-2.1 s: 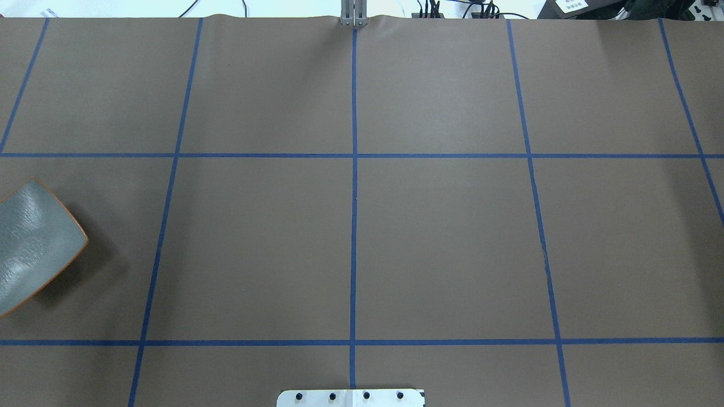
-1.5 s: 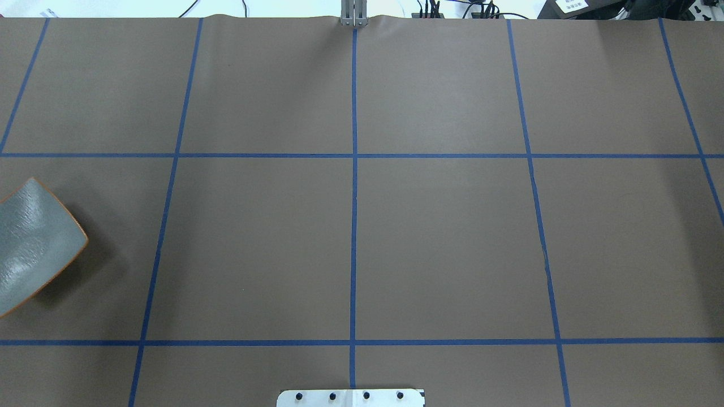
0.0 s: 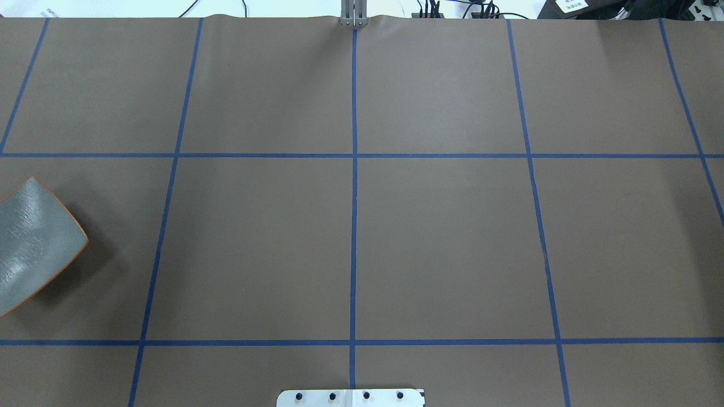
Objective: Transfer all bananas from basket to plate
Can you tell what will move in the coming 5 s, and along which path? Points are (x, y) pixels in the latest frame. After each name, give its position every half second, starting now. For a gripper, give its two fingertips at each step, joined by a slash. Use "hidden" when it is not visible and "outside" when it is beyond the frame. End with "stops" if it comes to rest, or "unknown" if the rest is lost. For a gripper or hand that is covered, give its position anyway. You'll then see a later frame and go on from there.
bright yellow curved banana: hidden hidden hidden hidden hidden hidden hidden hidden (644, 80) (542, 83) (458, 87)
robot's left gripper: outside outside outside outside outside outside outside outside outside (38, 65)/(73, 72) (116, 77)/(150, 55)
robot's right gripper: outside outside outside outside outside outside outside outside (629, 84)/(642, 73) (513, 84)/(531, 76) (425, 94)/(445, 87)

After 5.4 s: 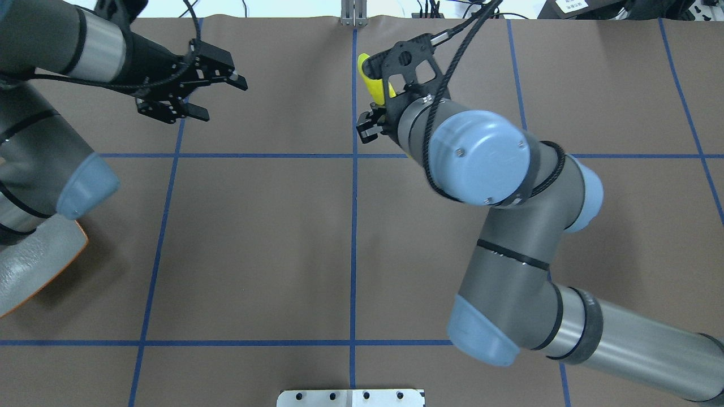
bright yellow curved banana: (382, 90) (352, 115) (346, 138) (327, 159) (324, 159) (325, 158) (323, 153) (312, 133) (278, 101) (213, 133) (119, 194)
robot's left gripper: (207, 113)/(242, 85) (264, 136)/(300, 104) (283, 144)/(317, 109) (289, 141)/(321, 106) (301, 143)/(321, 122) (305, 141)/(318, 127) (305, 140)/(318, 126) (293, 117)/(305, 102) (256, 77)/(267, 61) (195, 104)/(205, 91) (107, 166)/(115, 157)
robot's right gripper: (376, 108)/(397, 99) (343, 126)/(363, 113) (325, 153)/(344, 139) (313, 168)/(332, 154) (308, 168)/(328, 154) (309, 162)/(333, 147) (314, 172)/(365, 146) (342, 169)/(393, 144) (371, 160)/(421, 136) (434, 123)/(481, 104) (520, 92)/(564, 72)

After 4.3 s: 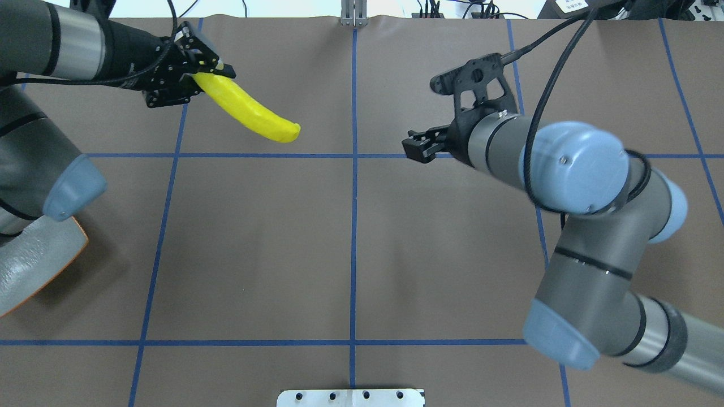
bright yellow curved banana: (244, 110) (150, 177) (59, 218) (21, 232) (15, 239) (17, 246) stops
robot's left gripper: (222, 88)/(232, 73) (137, 146)/(146, 136) (44, 190)/(51, 183) outside outside outside outside outside/(4, 128) outside/(9, 120) stops
robot's right gripper: (410, 137)/(457, 116) (488, 100)/(533, 82) (580, 81)/(623, 56) (617, 79)/(657, 52) (619, 77)/(659, 50) (629, 69)/(671, 42) (693, 77)/outside outside outside outside outside

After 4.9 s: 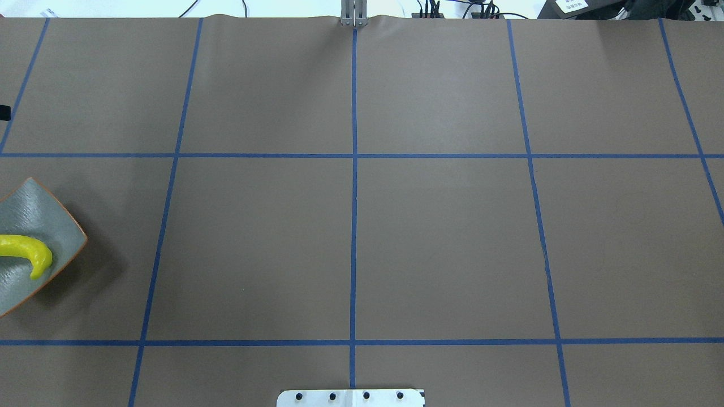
darker yellow banana: hidden hidden hidden hidden hidden hidden hidden hidden (720, 122) (567, 77) (455, 95)
robot's left gripper: (0, 125)/(12, 115) outside/(12, 116) outside/(11, 115) (0, 124)/(12, 115) outside/(12, 116) (3, 121)/(15, 110) (31, 84)/(48, 71) (59, 69)/(83, 58) (137, 81)/(163, 74) (214, 104)/(240, 99) (258, 123)/(287, 121)
robot's right gripper: outside outside outside outside outside outside outside outside (707, 63)/outside (567, 42)/(584, 53) (454, 59)/(472, 72)

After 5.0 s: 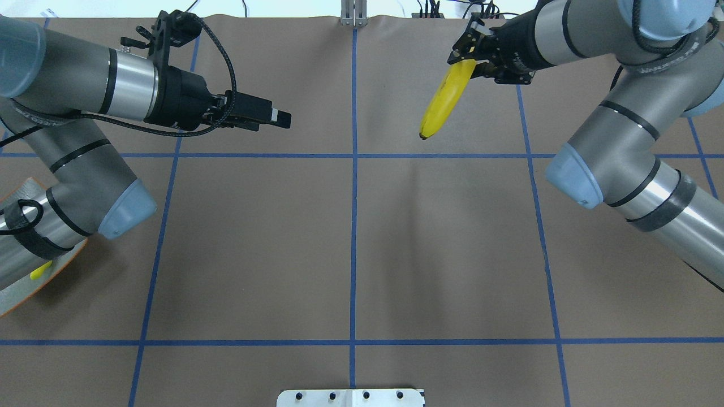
darker yellow banana: (448, 96) (383, 125) (333, 150) (318, 163) (311, 169) (307, 167) (214, 151) (92, 140) (44, 157) (33, 177) (40, 197)
robot's left gripper: (260, 124)/(288, 121) (274, 137)/(302, 136) (292, 162)/(318, 166) (299, 172)/(324, 177) (312, 178)/(325, 181) (301, 181)/(313, 183) (215, 167)/(224, 171) (82, 150)/(87, 159) (31, 180)/(33, 194) (20, 199)/(18, 216) (17, 189)/(13, 219)
robot's right gripper: (450, 61)/(468, 74) (378, 95)/(396, 108) (339, 109)/(358, 122) (322, 123)/(341, 136) (313, 127)/(333, 140) (324, 105)/(364, 132) (423, 93)/(461, 115) (524, 102)/(564, 114) (634, 122)/(677, 123) (705, 142)/outside (722, 144)/outside

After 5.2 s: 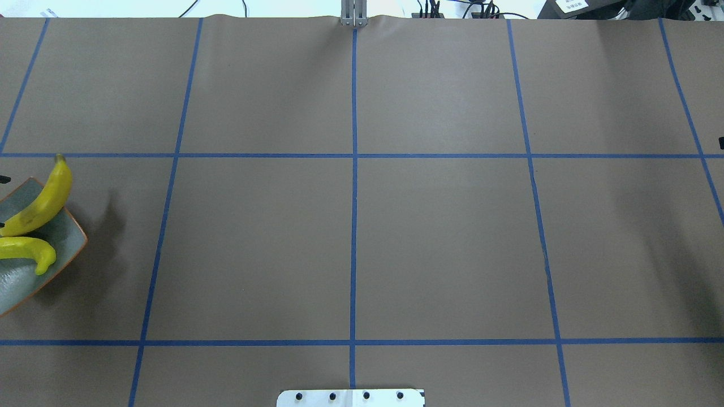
robot's left gripper: (13, 186)/(7, 223) (16, 171)/(12, 212) (34, 134)/(39, 168) (42, 121)/(51, 151) stops
robot's right gripper: (723, 144)/outside outside outside outside outside outside outside outside outside outside outside

